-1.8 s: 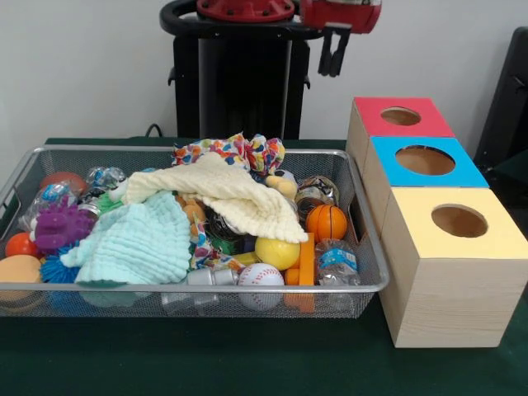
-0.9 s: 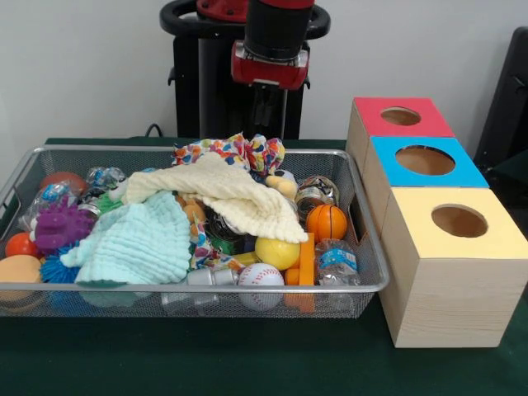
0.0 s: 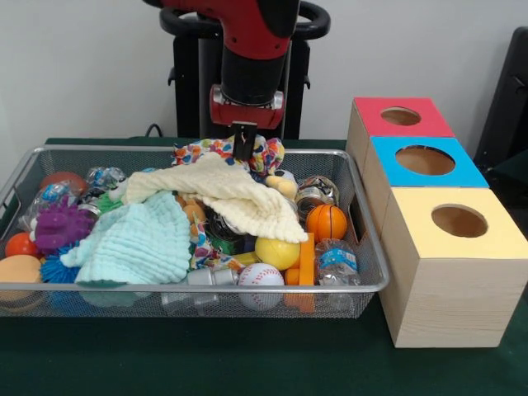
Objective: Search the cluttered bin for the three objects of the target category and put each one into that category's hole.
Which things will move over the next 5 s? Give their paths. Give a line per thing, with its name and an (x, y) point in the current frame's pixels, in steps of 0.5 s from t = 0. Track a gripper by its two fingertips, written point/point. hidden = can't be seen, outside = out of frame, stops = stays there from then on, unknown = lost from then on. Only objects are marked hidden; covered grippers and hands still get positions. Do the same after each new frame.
gripper: (240, 156)/(240, 156) (229, 161)/(229, 161) (214, 165)/(214, 165) (203, 158)/(203, 158) (185, 152)/(185, 152) (168, 153)/(168, 153) (148, 154)/(148, 154) (120, 158)/(120, 158) (78, 164)/(78, 164) (64, 173)/(64, 173) (64, 176)/(64, 176)

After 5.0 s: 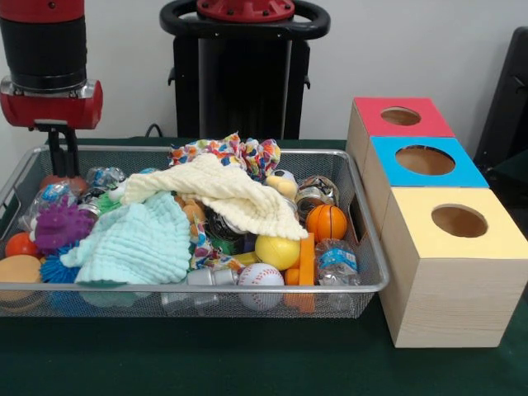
gripper: (64, 176)/(64, 176) (74, 178)/(47, 178) (75, 180)/(38, 180) (59, 182)/(23, 182) (37, 178)/(2, 177) (31, 175)/outside (46, 174)/(12, 173) (72, 174)/(39, 174) (83, 184)/(50, 184) (91, 199)/(60, 200) (90, 202)/(59, 203)

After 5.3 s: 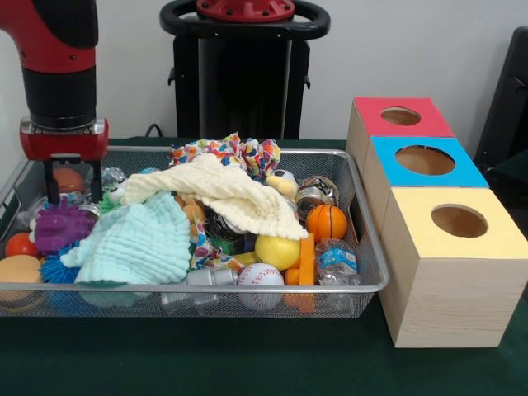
crushed clear plastic bottle: (49, 210) (46, 207) (42, 204) (42, 204) (42, 205) (42, 205) (42, 202) stops
gripper: (90, 202)/(58, 203) (82, 197)/(49, 198) (71, 192)/(38, 192) (70, 191)/(37, 191) (70, 192)/(38, 192) (71, 193)/(39, 193) (69, 189)/(36, 188) (59, 174)/(26, 171) (63, 167)/(30, 163) (68, 167)/(37, 162) (81, 170)/(52, 165)

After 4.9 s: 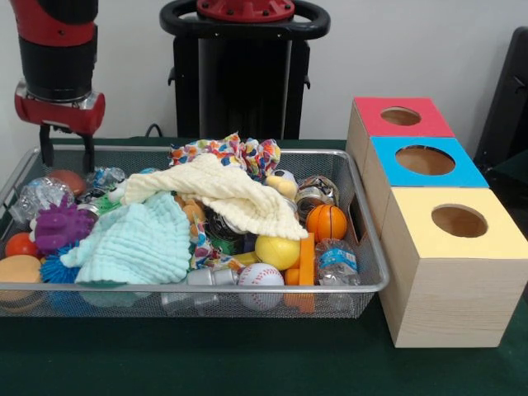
crushed clear plastic bottle: (40, 200) (40, 200) (40, 200) (41, 200) (41, 205) (39, 209) (36, 211) (35, 211) (34, 211) (30, 214) (26, 219)
gripper: (80, 170)/(50, 165) (83, 171)/(55, 166) (76, 168)/(49, 162) (58, 166)/(32, 159) (61, 178)/(36, 171) (60, 190)/(35, 183) (60, 194)/(36, 187) (65, 201)/(41, 195) (65, 202)/(41, 195) (72, 211)/(45, 204) (65, 214)/(37, 207)

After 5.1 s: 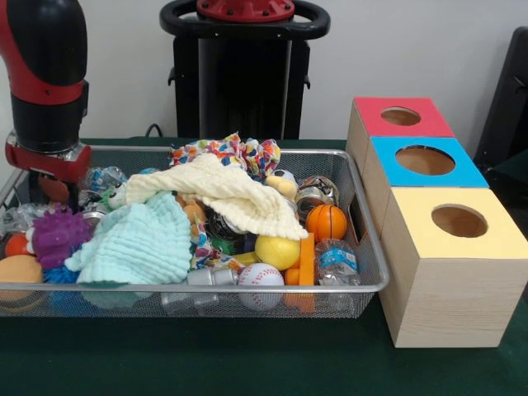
gripper: (65, 214)/(37, 207) (56, 211)/(29, 204) (51, 209)/(25, 202) (52, 208)/(25, 201) (54, 210)/(27, 202) (61, 206)/(33, 199) (62, 199)/(32, 191) (58, 199)/(27, 192) (51, 198)/(21, 190) (47, 199)/(18, 191) (54, 205)/(26, 198)

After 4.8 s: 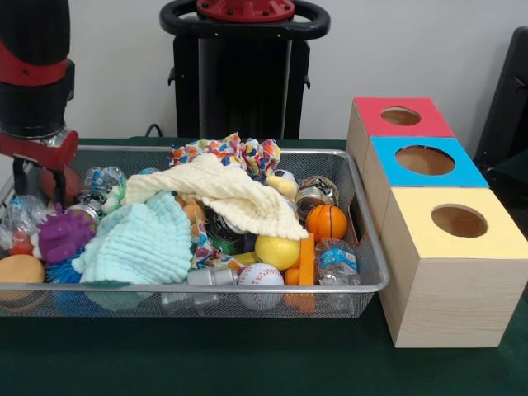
crushed clear plastic bottle: (21, 222) (22, 221) (20, 229) (15, 238) (11, 243) (11, 243) (9, 250) (9, 254) (11, 253) (17, 253) (31, 250)
purple spiky toy: (64, 236) (65, 235) (66, 238) (67, 240) (68, 239) (68, 239) (66, 241) (65, 243) (67, 243) (70, 242) (77, 242)
gripper: (50, 202)/(21, 195) (57, 209)/(29, 202) (52, 217)/(24, 210) (35, 226)/(6, 219) (21, 230)/outside (22, 230)/outside (5, 229)/(1, 228) (2, 230)/outside (5, 230)/(2, 229) (10, 230)/(7, 229) (36, 225)/(36, 225)

